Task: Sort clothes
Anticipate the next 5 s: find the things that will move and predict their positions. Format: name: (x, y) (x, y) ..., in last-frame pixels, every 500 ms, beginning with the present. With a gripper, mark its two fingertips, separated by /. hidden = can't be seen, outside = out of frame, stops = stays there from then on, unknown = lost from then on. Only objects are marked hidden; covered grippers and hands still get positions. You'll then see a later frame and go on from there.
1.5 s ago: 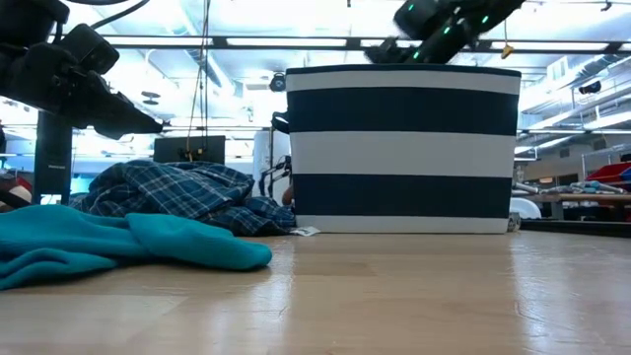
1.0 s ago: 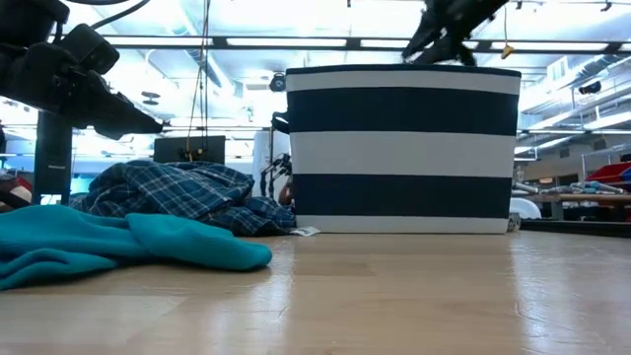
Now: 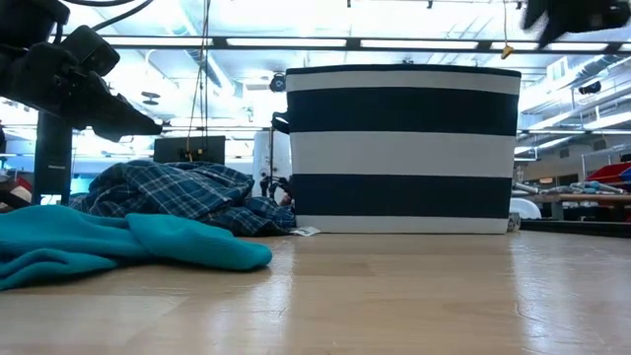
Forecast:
robot's right gripper: (531, 33)/(544, 52) outside outside outside (531, 123)/(531, 123) (381, 12)/(381, 12) (361, 20)/(361, 20) (329, 124)/(334, 126) (351, 133)/(363, 138) (374, 49)/(385, 60) (335, 15)/(340, 34)

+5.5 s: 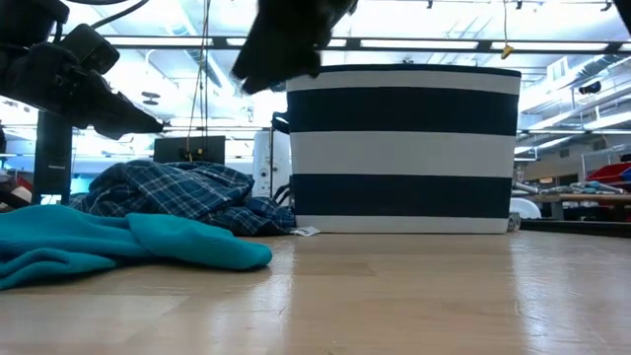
teal sock: (191, 241) (191, 241) (191, 241) (191, 241) (191, 241) (213, 238) (251, 214) (291, 83) (333, 76) hidden hidden
teal sock: (59, 245) (59, 245) (59, 245) (59, 245) (59, 245) (75, 242) (154, 238) stops
robot's left gripper: (160, 129)/(152, 124) (160, 129)/(152, 124) (160, 129)/(152, 124) (160, 129)/(152, 124) (160, 129)/(152, 124) (160, 129)/(152, 124) (159, 130)/(151, 125) (162, 123)/(155, 117) (167, 107)/(160, 100) (170, 87)/(165, 79) (164, 88)/(162, 82)
robot's right gripper: (231, 72)/(241, 88) (190, 147)/(202, 164) (199, 160)/(209, 169) (201, 201)/(210, 205) (202, 224)/(212, 228) (220, 240)/(223, 240) (255, 181)/(255, 181) (299, 44)/(299, 44) (358, 7)/(358, 7) (375, 88)/(378, 89) (374, 88)/(385, 94)

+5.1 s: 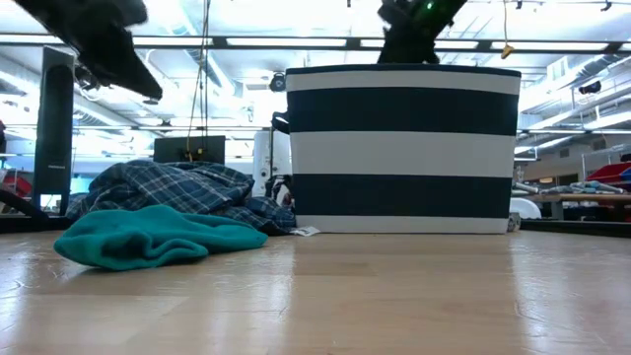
blue plaid garment: (180, 201) (180, 201) (180, 202) (181, 196) (181, 186) (192, 179) (206, 173) (220, 167) (225, 173) stops
robot's left gripper: (162, 99)/(162, 94) (179, 130)/(182, 127) (182, 178)/(185, 176) (194, 209)/(195, 209) (195, 135)/(195, 135) (206, 57)/(206, 57) outside outside (372, 50)/(374, 48) (366, 109)/(370, 105) (341, 49)/(344, 44)
robot's right gripper: (375, 78)/(385, 86) (403, 11)/(408, 32) (423, 11)/(427, 37) (427, 10)/(428, 37) (441, 112)/(445, 125) (472, 185)/(477, 195) (474, 191)/(480, 202) (470, 183)/(475, 195) stops

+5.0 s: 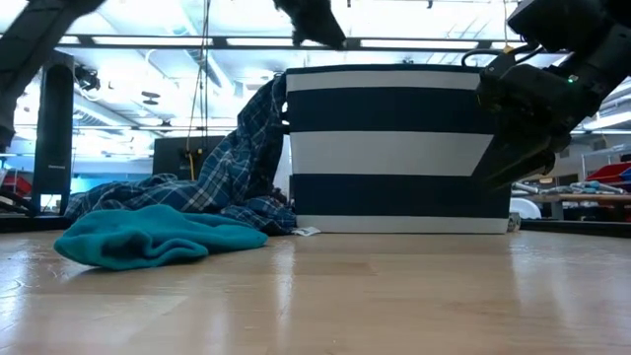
blue plaid garment: (226, 175) (226, 175) (226, 175) (226, 175) (225, 175) (218, 175) (212, 176) (243, 136) (274, 97) (304, 73) (320, 101)
robot's left gripper: (341, 49)/(344, 44) (296, 30)/(298, 24) (266, 30)/(268, 24) (199, 102)/(201, 97) (189, 184)/(193, 181) (198, 220)/(200, 218) (238, 145)/(238, 145) (256, 16)/(256, 16) outside outside (370, 85)/(370, 85)

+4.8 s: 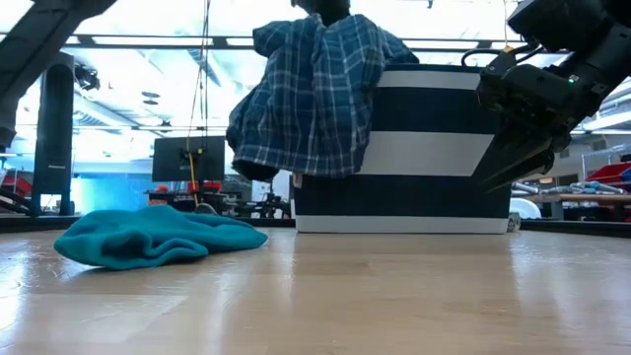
blue plaid garment: (319, 97) (321, 108) (325, 107) (327, 106) (327, 106) (327, 106) (327, 106) (327, 106) (327, 106) (328, 105) (329, 100)
robot's left gripper: (361, 43)/(361, 43) (394, 133)/(394, 133) (402, 158)/(405, 157) (393, 120)/(400, 116) (357, 41)/(361, 34) outside outside (221, 50)/(223, 46) (213, 155)/(214, 155) (229, 183)/(229, 183) (271, 157)/(271, 157)

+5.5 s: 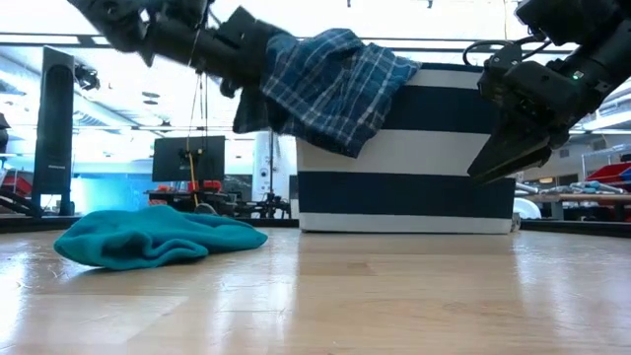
blue plaid garment: (331, 94) (342, 91) (352, 88) (359, 88) stops
robot's left gripper: (291, 86)/(291, 86) (310, 12)/(310, 12) (377, 15)/(377, 15) (409, 104)/(409, 104) (400, 162)/(400, 162) (385, 114)/(385, 114) (355, 48)/(355, 48) (322, 23)/(322, 23) (265, 42)/(265, 42) (267, 122)/(267, 122) (306, 133)/(306, 133)

